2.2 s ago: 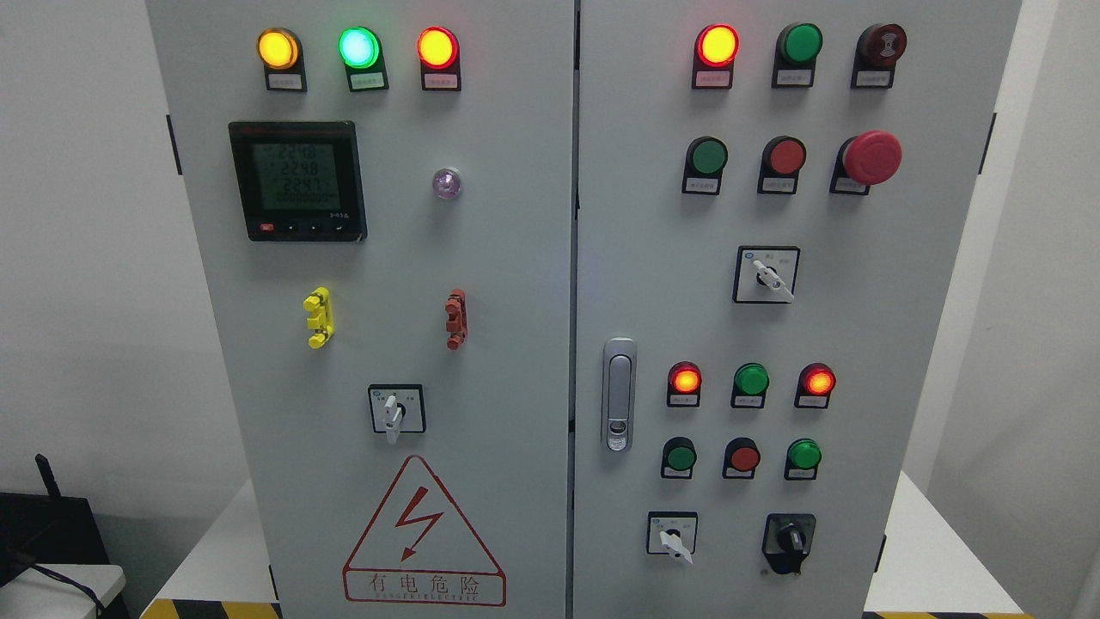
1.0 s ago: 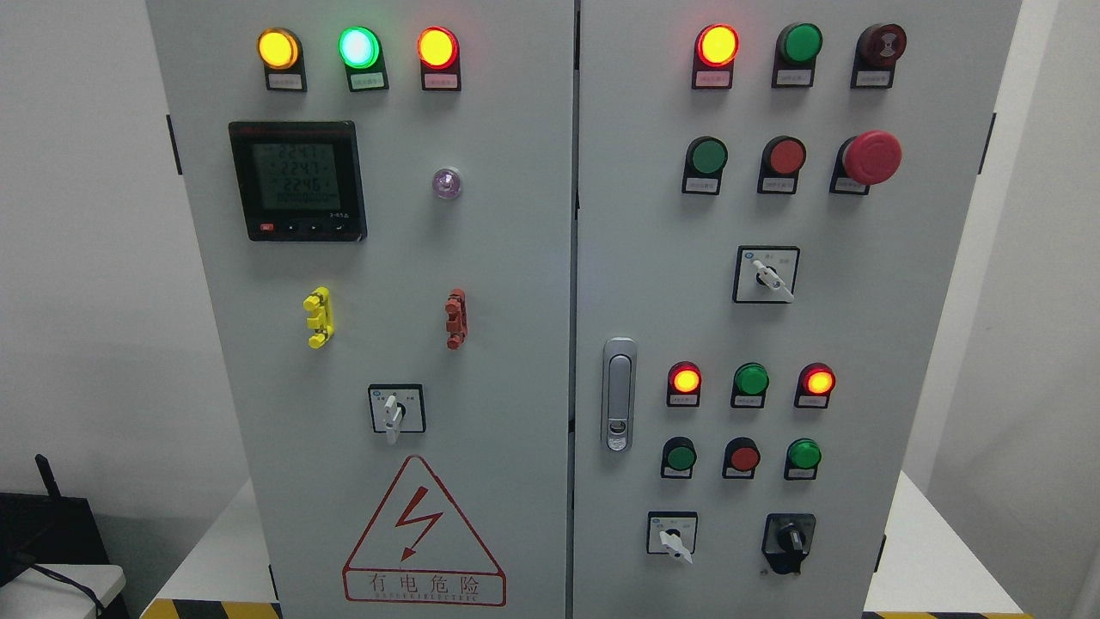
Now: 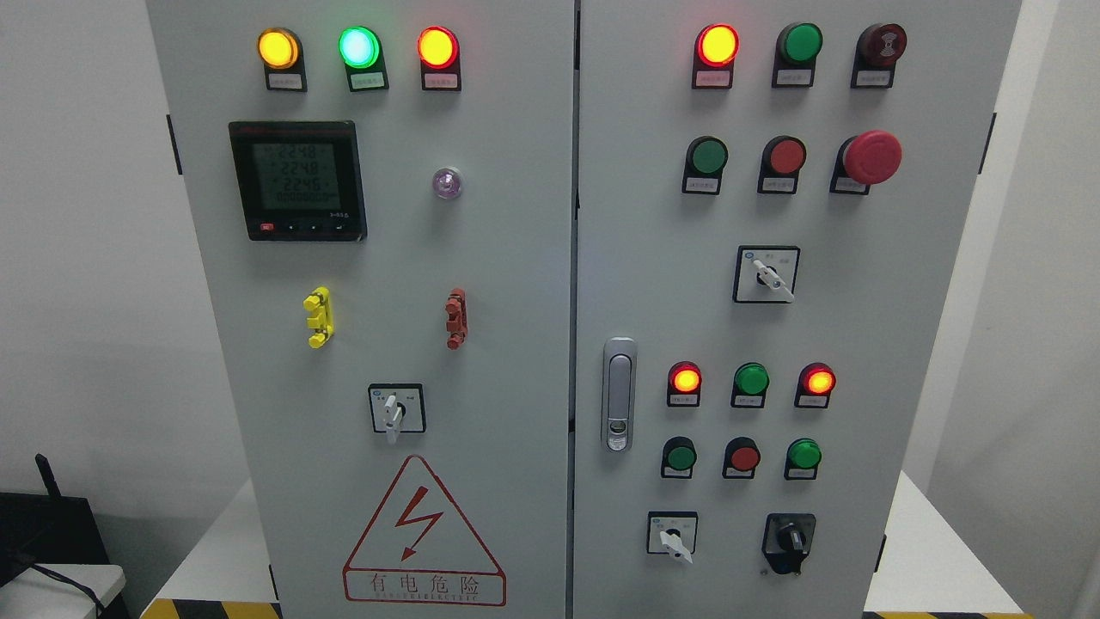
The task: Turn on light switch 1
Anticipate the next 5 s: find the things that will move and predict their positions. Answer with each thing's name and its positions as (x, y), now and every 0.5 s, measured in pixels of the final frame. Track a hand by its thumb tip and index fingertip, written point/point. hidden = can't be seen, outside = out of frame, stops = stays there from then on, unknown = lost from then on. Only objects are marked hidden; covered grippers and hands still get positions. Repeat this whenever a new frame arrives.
dark grey robot hand: outside outside outside outside outside (227, 507)/(242, 506) (321, 474)/(300, 480) (360, 466)/(330, 478) (375, 446)/(343, 462) (387, 430)/(358, 448) (394, 420)/(368, 439)

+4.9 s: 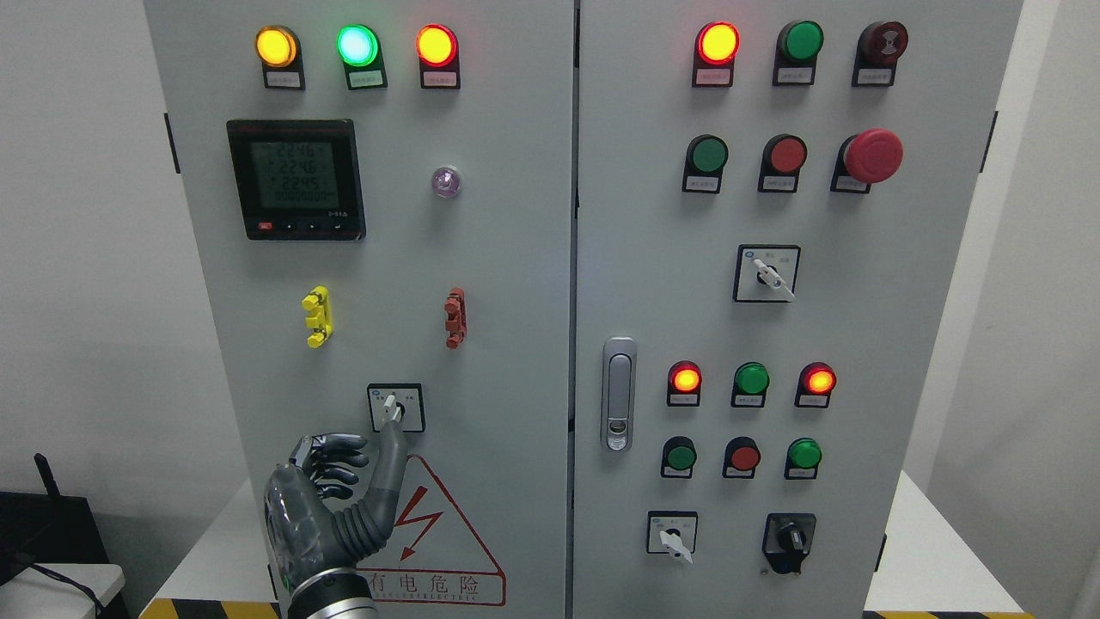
dark grey robot hand: (392, 423)/(366, 442) (401, 414)/(376, 434) (408, 410)/(384, 433) (409, 409)/(386, 432) (408, 408)/(386, 430) (406, 405)/(385, 429) (406, 404)/(385, 428) (405, 403)/(385, 428) (402, 402)/(385, 428) stops

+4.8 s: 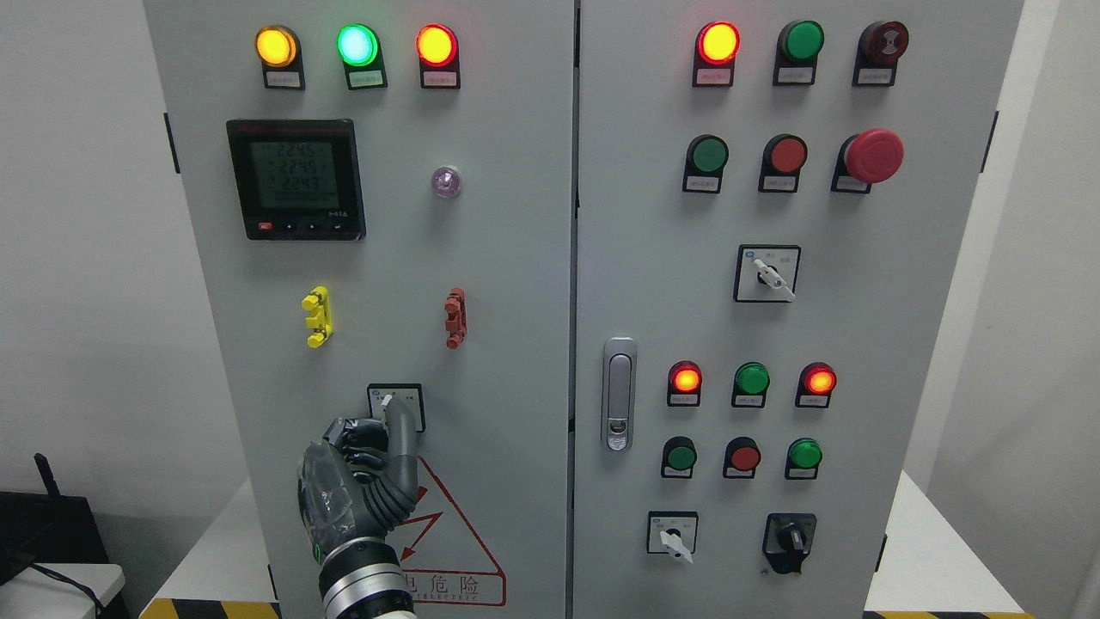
dark grey robot hand: (397, 401)/(387, 428) (392, 401)/(388, 429) (387, 401)/(390, 430) (382, 401)/(391, 431) (384, 400)/(390, 431) (386, 414)/(384, 442) (384, 439)/(376, 464) (383, 459)/(369, 481) outside outside outside

